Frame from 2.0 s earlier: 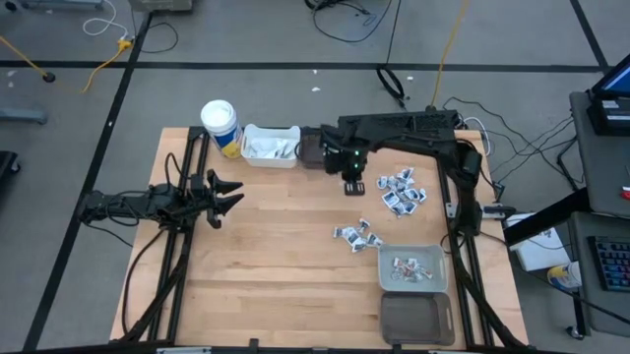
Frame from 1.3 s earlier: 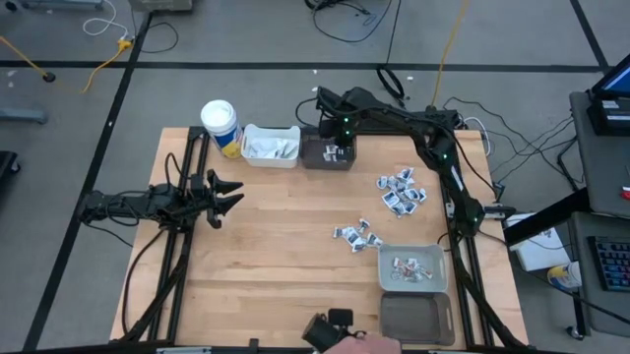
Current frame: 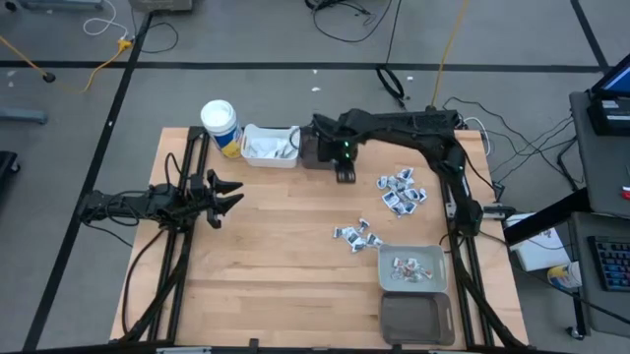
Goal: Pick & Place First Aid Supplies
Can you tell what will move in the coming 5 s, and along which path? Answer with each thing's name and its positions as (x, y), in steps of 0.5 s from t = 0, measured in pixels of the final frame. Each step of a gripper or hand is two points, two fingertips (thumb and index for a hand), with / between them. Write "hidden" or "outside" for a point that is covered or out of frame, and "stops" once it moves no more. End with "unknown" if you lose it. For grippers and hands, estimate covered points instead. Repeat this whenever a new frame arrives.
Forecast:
white and blue wipe packet: (341, 232) (341, 232) (341, 232) hidden hidden hidden (340, 222) hidden hidden (330, 151) (326, 154)
robot's right gripper: (342, 171)/(342, 163) (348, 209)/(347, 199) (344, 227)/(343, 217) (339, 237)/(338, 228) (337, 235)/(337, 233) (339, 226)/(339, 226) (353, 215)/(353, 214) (349, 204)/(349, 204) (342, 160)/(342, 160) (344, 147)/(344, 147) (336, 153)/(335, 148)

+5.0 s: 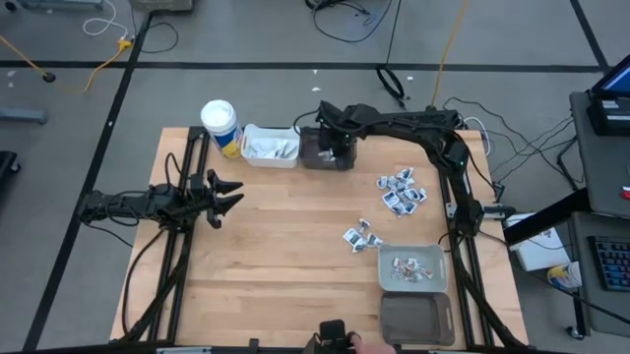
white and blue wipe packet: (362, 226) (362, 226) (362, 226) hidden hidden hidden hidden (342, 206) hidden hidden (329, 150)
robot's right gripper: (336, 153)/(335, 148) (345, 161)/(346, 153) (353, 181)/(357, 174) (360, 208)/(367, 204) (360, 215)/(367, 211) (356, 224)/(364, 221) (357, 225)/(359, 224) (356, 221)/(356, 221) (347, 210)/(347, 210) (344, 187)/(344, 187) (337, 153)/(337, 152)

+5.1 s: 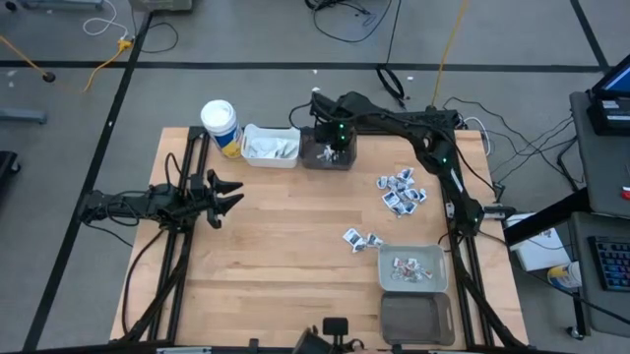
white and blue wipe packet: (351, 236) (351, 236) (351, 236) (351, 236) (351, 236) (351, 236) hidden hidden hidden (339, 224) (339, 216)
robot's right gripper: (338, 150)/(338, 150) (337, 149)/(336, 146) (337, 151)/(337, 142) (334, 170)/(341, 162) (345, 208)/(353, 200) (351, 233)/(359, 225) (348, 240)/(357, 232) (347, 241)/(354, 235) (351, 238)/(351, 237) (355, 227)/(355, 226) (354, 219)/(354, 219)

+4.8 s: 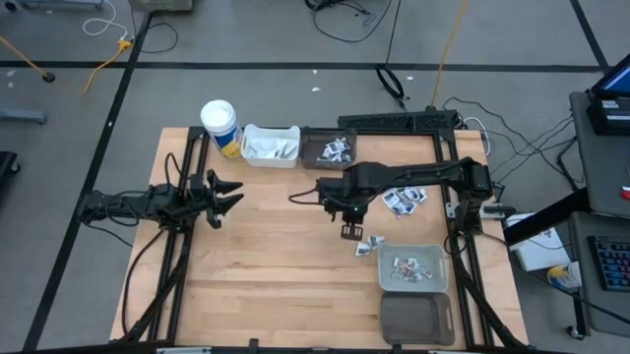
white and blue wipe packet: (339, 216) hidden hidden (329, 150) (329, 153) (328, 154) (329, 154) hidden (329, 153) stops
robot's right gripper: (352, 220)/(352, 220) (352, 204)/(351, 204) (342, 170)/(342, 169) (337, 149)/(337, 148) (336, 154)/(335, 152) (335, 157)/(334, 149) (334, 146)/(337, 138) (331, 153)/(339, 149) (343, 199)/(350, 193) (362, 236)/(366, 229) (358, 252)/(362, 244)

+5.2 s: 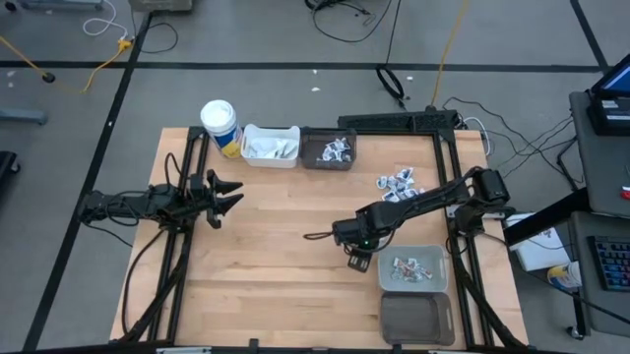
robot's right gripper: (359, 255)/(362, 247) (361, 254)/(363, 245) (361, 253)/(361, 247) (358, 250)/(358, 250) (360, 236)/(360, 236) (357, 221)/(357, 221) (348, 188)/(348, 188) (341, 152)/(341, 152) (341, 141)/(341, 141) (340, 150)/(342, 142) (342, 150)/(346, 141)

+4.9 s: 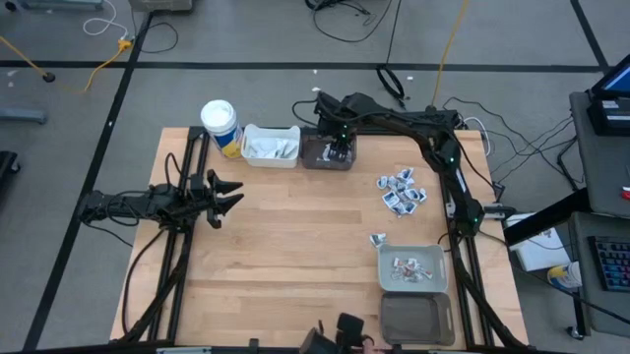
white and blue wipe packet: (378, 239) (378, 239) (378, 239) (378, 239) (378, 239) (378, 239) hidden hidden hidden hidden (331, 155)
human hand: (357, 352)/(368, 341) outside outside outside outside outside outside outside outside outside (337, 347)/(352, 332)
robot's right gripper: (339, 149)/(342, 139) (352, 173)/(363, 167) (370, 207)/(383, 204) (378, 221)/(392, 220) (376, 234)/(389, 233) (377, 241)/(389, 240) (380, 233)/(380, 233) (374, 216)/(374, 215) (351, 190)/(352, 189) (337, 153)/(337, 152) (336, 150)/(337, 148)

